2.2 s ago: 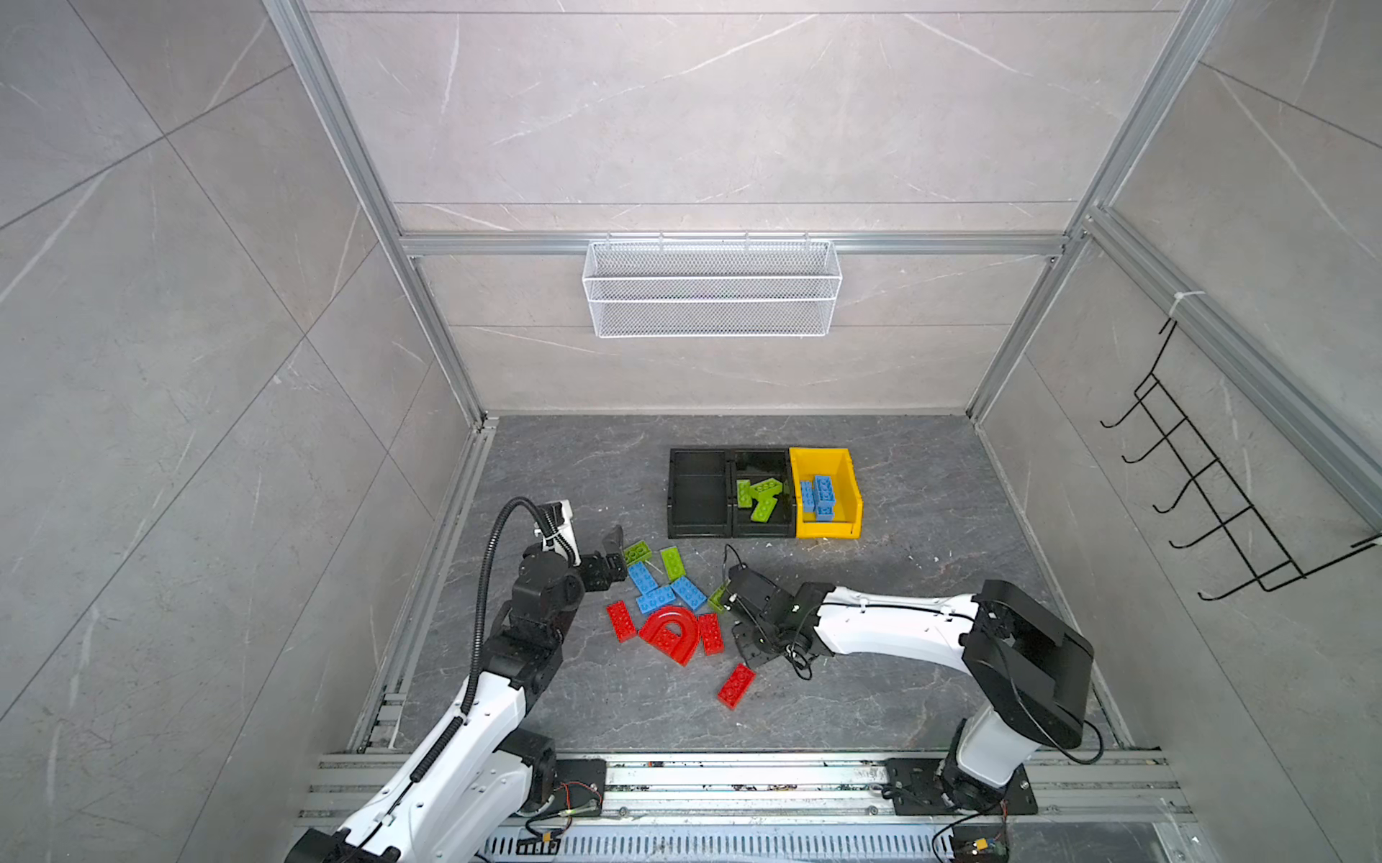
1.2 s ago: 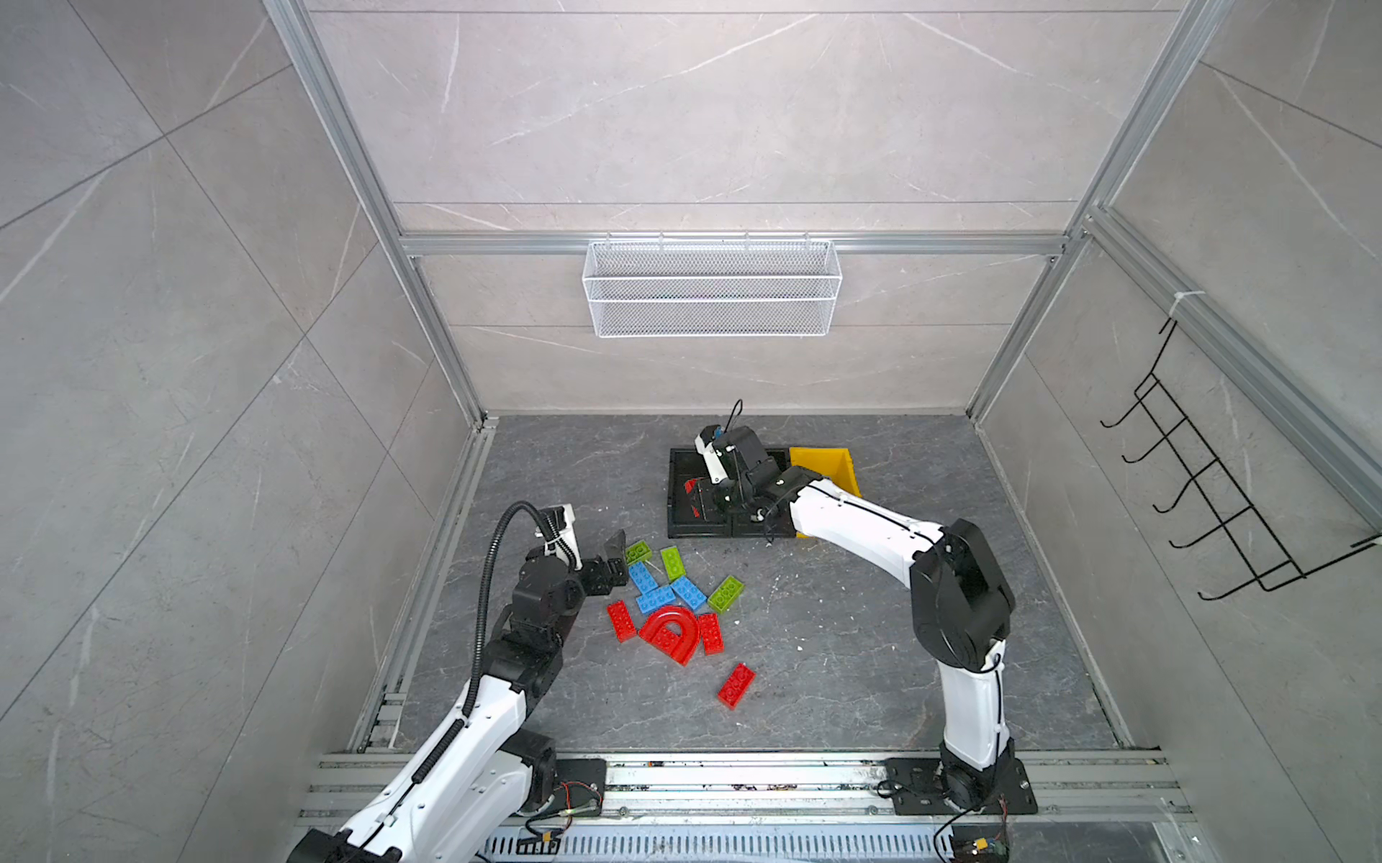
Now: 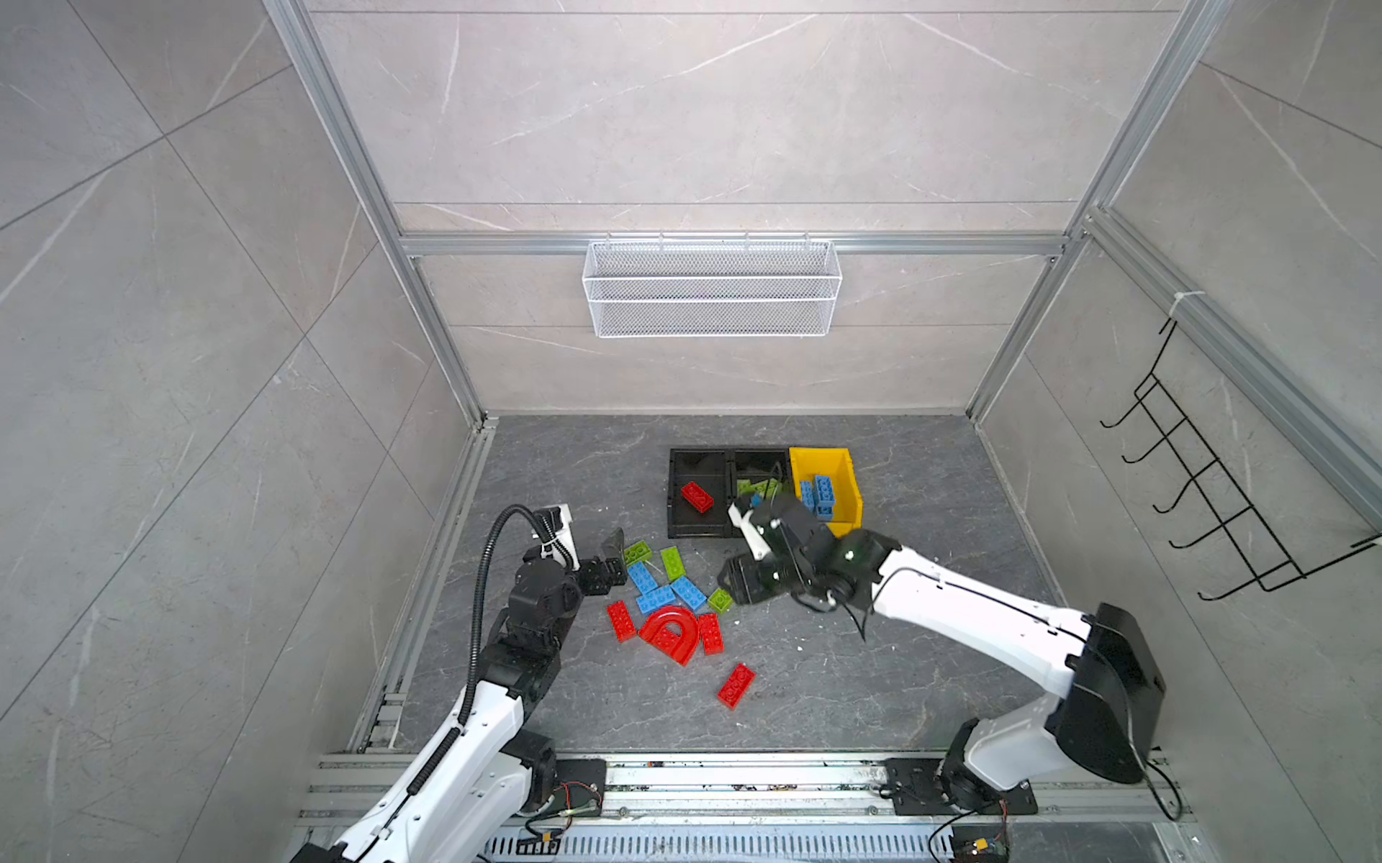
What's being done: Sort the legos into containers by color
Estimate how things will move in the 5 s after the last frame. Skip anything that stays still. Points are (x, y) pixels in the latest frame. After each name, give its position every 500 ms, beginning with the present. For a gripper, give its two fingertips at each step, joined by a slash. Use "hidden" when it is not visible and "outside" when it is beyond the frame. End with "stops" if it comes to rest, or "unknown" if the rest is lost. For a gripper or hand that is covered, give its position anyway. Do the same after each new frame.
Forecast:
red lego brick: (736, 684) (736, 684) hidden (736, 684) hidden (734, 602) (715, 512) (697, 495) (690, 505) stops
right gripper: (721, 585)/(741, 585) (730, 682)/(749, 690) (719, 688)/(743, 695) (718, 688)/(741, 692) (724, 667)/(743, 669) (725, 615)/(745, 615) (708, 516)/(726, 516) (699, 480)/(721, 482) (716, 523)/(737, 528) (720, 573)/(738, 582) (716, 591)/(734, 600)

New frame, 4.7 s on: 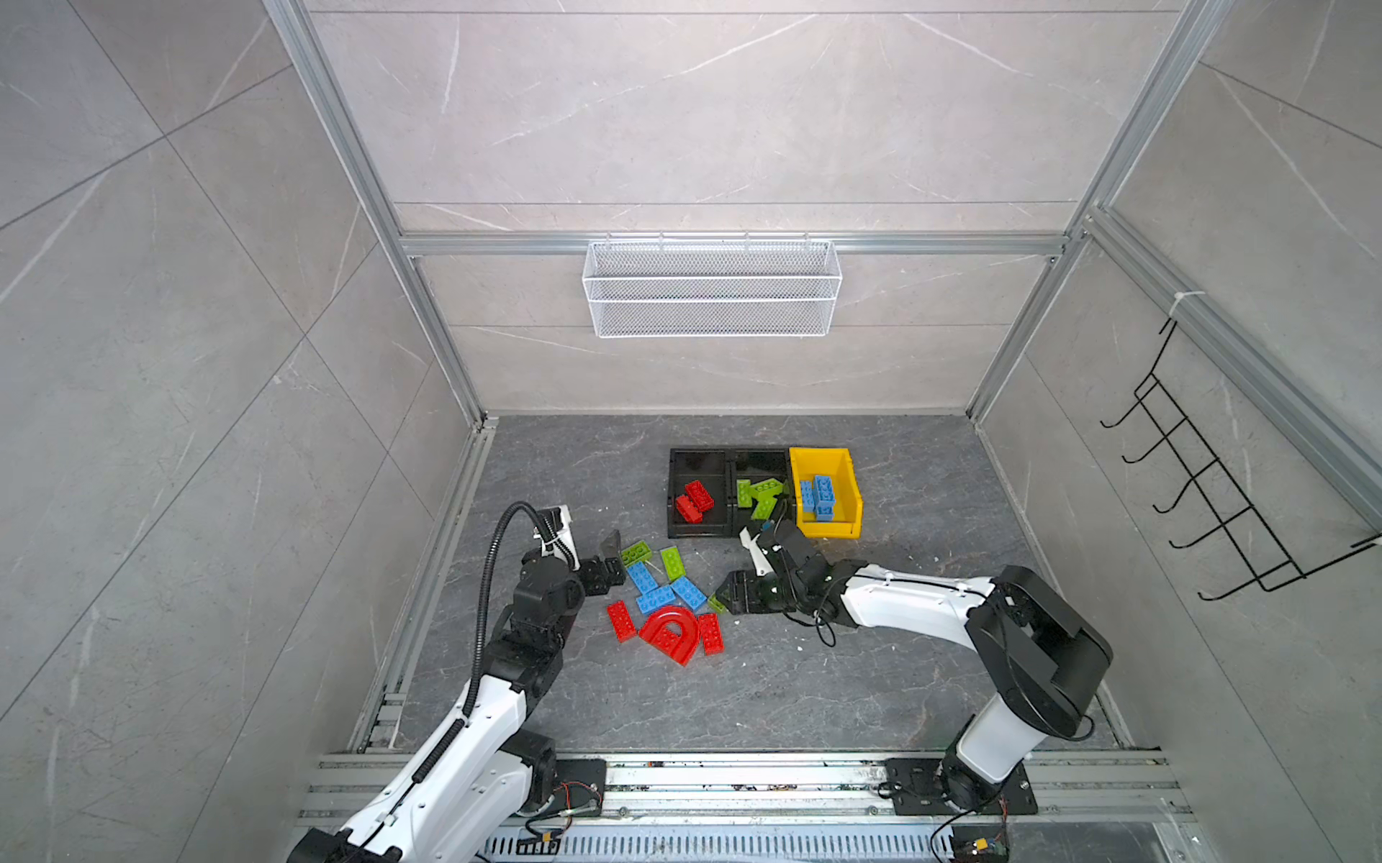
green lego brick: (726, 593) (726, 594) (726, 595) (726, 595) (756, 566) (774, 521) (768, 500) stops
right gripper: (717, 591)/(734, 602) (715, 590)/(733, 598) (713, 590)/(733, 595) (710, 589)/(732, 591) (743, 560)/(763, 560) (762, 513)/(782, 513) (757, 481)/(779, 483) (731, 530)/(755, 534) (697, 624)/(721, 626) (701, 647)/(725, 644) (705, 649)/(727, 645)

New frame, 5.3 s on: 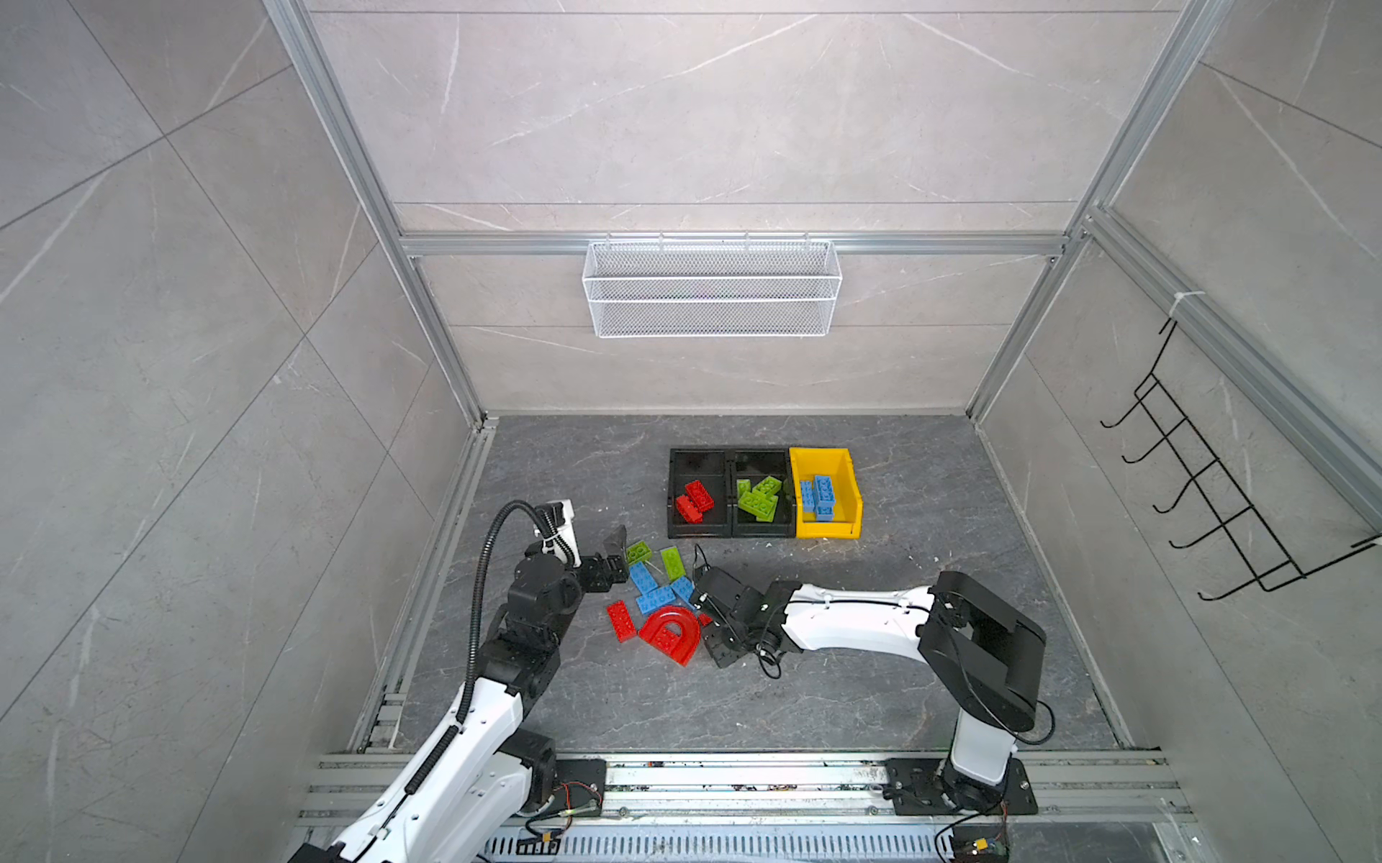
red lego brick: hidden (728, 580) (719, 519) (713, 479) hidden hidden (713, 483) (713, 483) (713, 483) (713, 483) hidden
red lego arch: (672, 632) (672, 632) (672, 632) (672, 632) (672, 632) (672, 632) (672, 632) (672, 632) (672, 636) (684, 578) (702, 492)
left gripper: (624, 526)/(626, 567) (626, 530)/(628, 569) (628, 532)/(630, 571) (626, 532)/(629, 571) (618, 530)/(624, 570) (597, 535)/(608, 572) (575, 533)/(587, 566) (566, 528)/(577, 561) stops
right gripper: (708, 649)/(726, 645) (719, 604)/(736, 598) (713, 531)/(730, 526) (704, 495)/(723, 491) (698, 516)/(720, 513) (669, 577)/(690, 584) (654, 620)/(675, 628) (646, 640)/(668, 648) (649, 644)/(666, 651) (671, 583)/(686, 591) (691, 495)/(704, 504)

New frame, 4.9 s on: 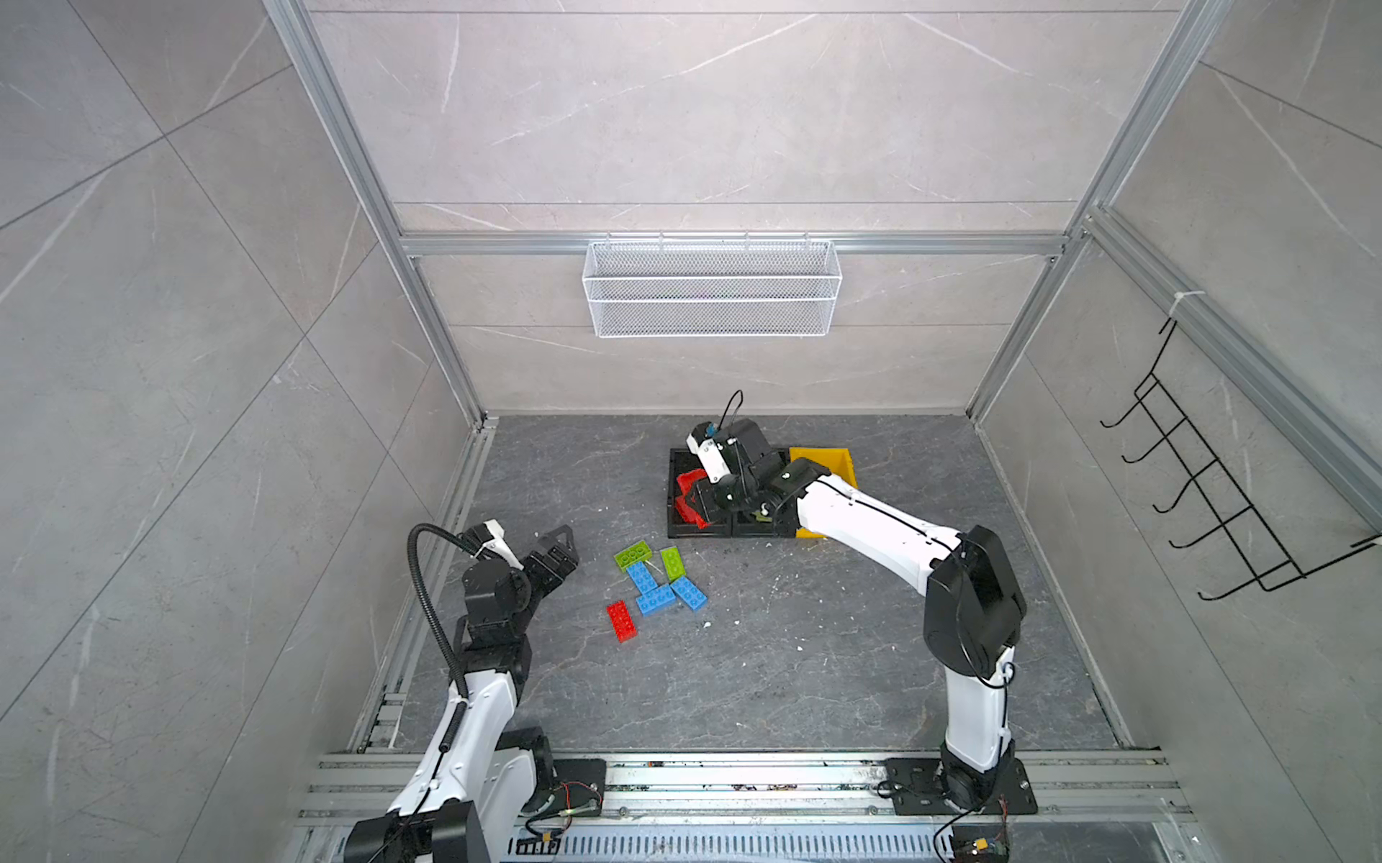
blue lego brick: (689, 593) (689, 593) (689, 593) (689, 593) (689, 593) (689, 593) (721, 566) (754, 539) (799, 501) (821, 478) (828, 497)
right gripper: (691, 498)/(704, 507) (691, 477)/(704, 483) (682, 477)/(702, 485) (708, 520)/(726, 529) (685, 583)/(704, 595) (685, 602)/(704, 595) (717, 577)/(734, 569) (749, 552)/(764, 542) (793, 512)/(807, 501) (815, 486)/(827, 476) (812, 478)/(827, 467)

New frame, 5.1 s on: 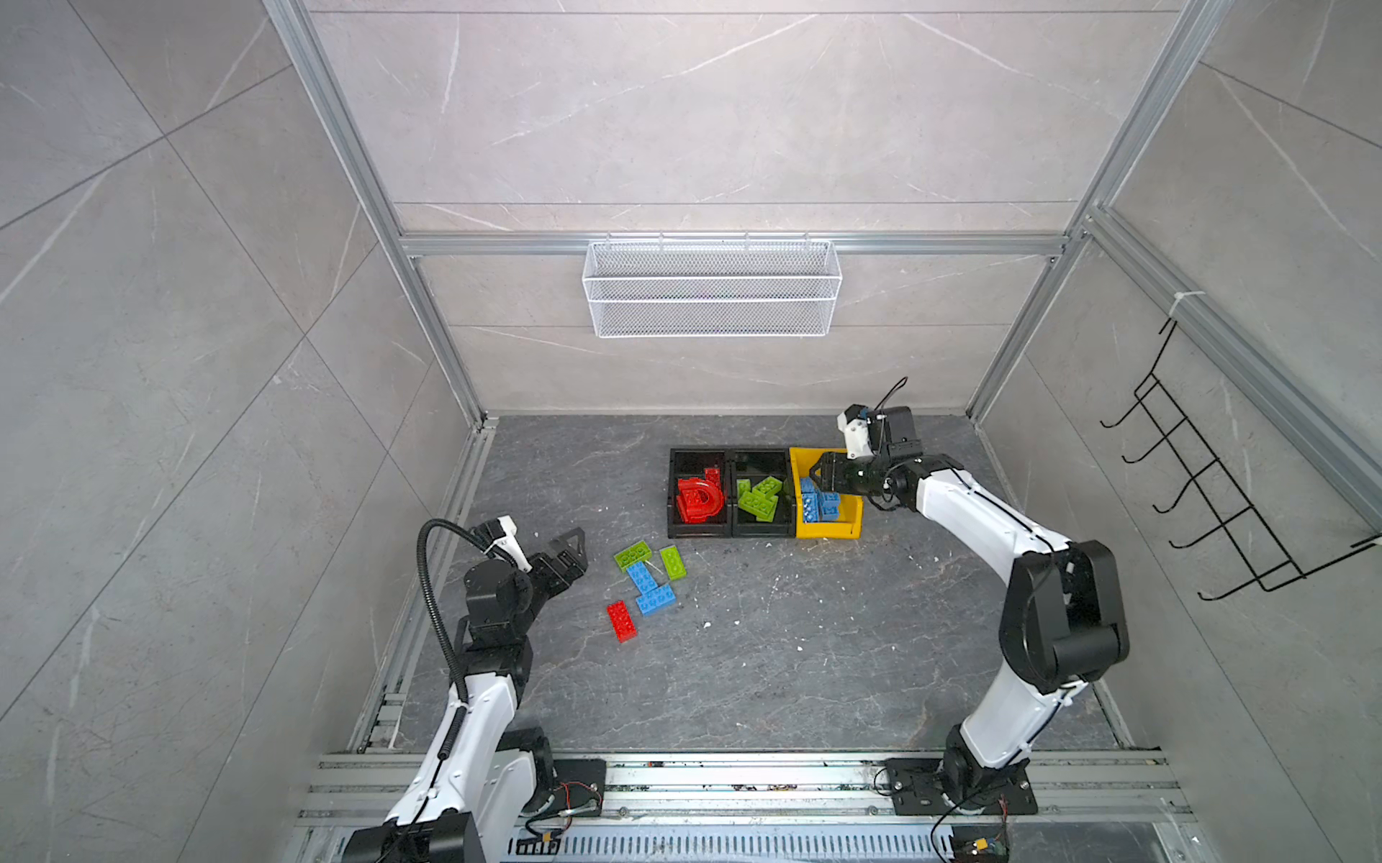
green lego brick: (672, 563) (672, 563) (672, 563) hidden hidden (726, 485) (756, 487) (758, 494) hidden (758, 498) (758, 498)
right gripper: (812, 477)/(827, 466) (713, 529)/(732, 531) (665, 556)/(686, 554) (661, 569)/(685, 565) (665, 572)/(683, 567) (715, 501)/(733, 497) (749, 488)/(767, 486) (743, 486)/(763, 485) (697, 506)/(718, 511) (631, 542)/(650, 555) (611, 551)/(628, 568)

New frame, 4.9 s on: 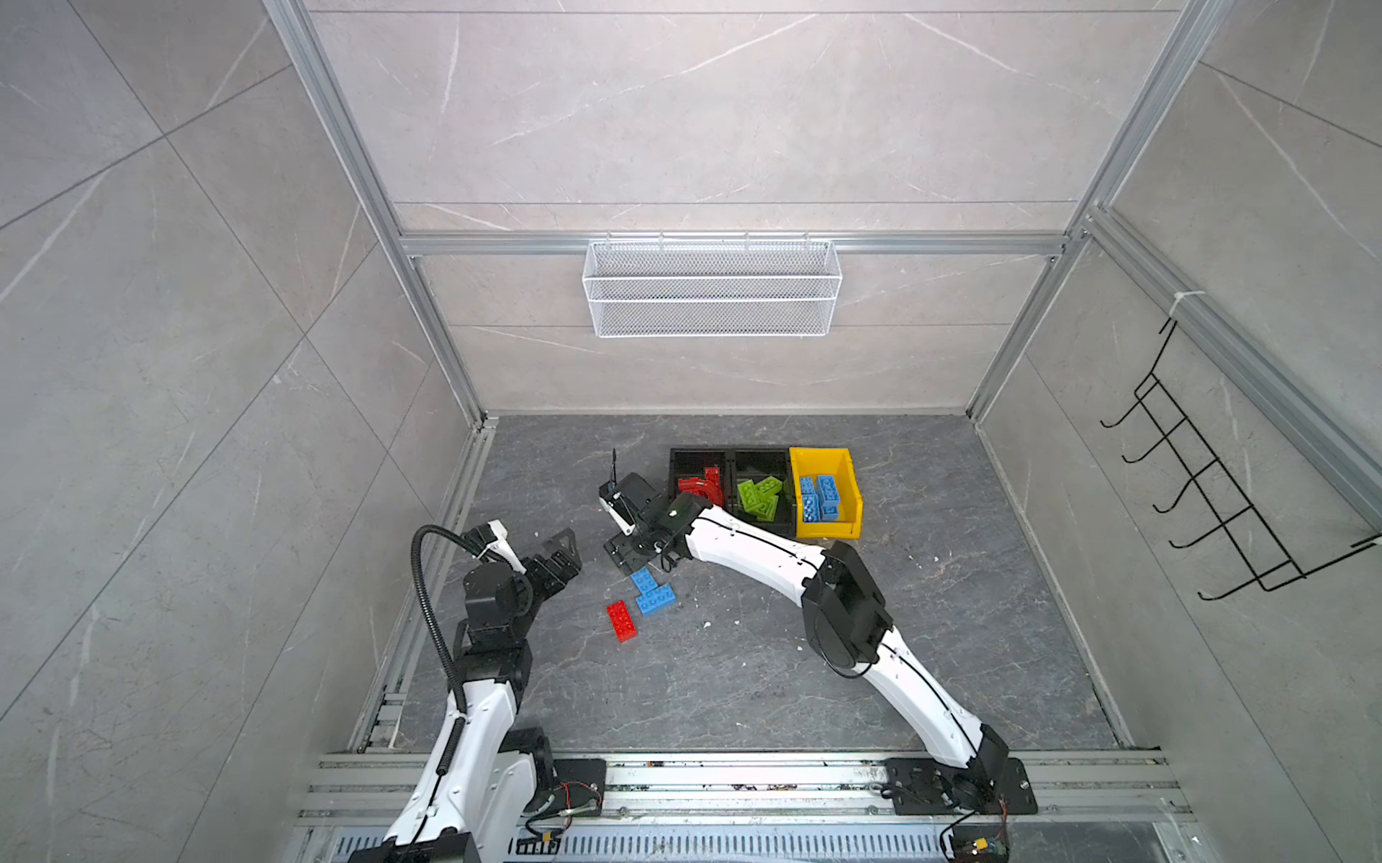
green lego brick: hidden hidden hidden (719, 472) (757, 481) (762, 492) hidden (760, 488) stops
right gripper: (611, 550)/(628, 567) (611, 559)/(628, 574) (621, 559)/(634, 574) (705, 474)/(718, 489) (749, 472)/(762, 487) (748, 462)/(764, 479) (719, 486)/(737, 500) (654, 556)/(673, 563) (638, 578)/(659, 583) (637, 580)/(657, 586) (630, 591)/(648, 600)

